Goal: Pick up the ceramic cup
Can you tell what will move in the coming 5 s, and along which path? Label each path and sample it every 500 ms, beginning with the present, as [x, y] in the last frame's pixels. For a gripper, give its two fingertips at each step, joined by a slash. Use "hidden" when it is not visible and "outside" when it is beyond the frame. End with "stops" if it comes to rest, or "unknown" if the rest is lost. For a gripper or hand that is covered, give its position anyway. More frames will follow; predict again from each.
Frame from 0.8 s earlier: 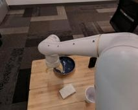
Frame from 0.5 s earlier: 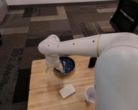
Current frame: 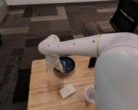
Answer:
robot's right gripper: [49, 72]/[62, 71] [49, 72]/[62, 71] [49, 72]/[62, 71] [49, 72]/[62, 71] [49, 72]/[62, 71] [49, 72]/[62, 71] [49, 72]/[62, 71] [49, 72]/[62, 71] [49, 72]/[62, 71] [50, 72]/[63, 70] [51, 73]/[65, 72]

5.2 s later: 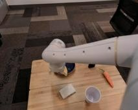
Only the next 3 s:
robot's right gripper: [54, 73]/[68, 74] [65, 75]/[79, 78] [69, 77]/[84, 81] [75, 78]/[90, 83] [78, 81]/[93, 87] [80, 85]/[94, 91] [83, 88]/[90, 90]

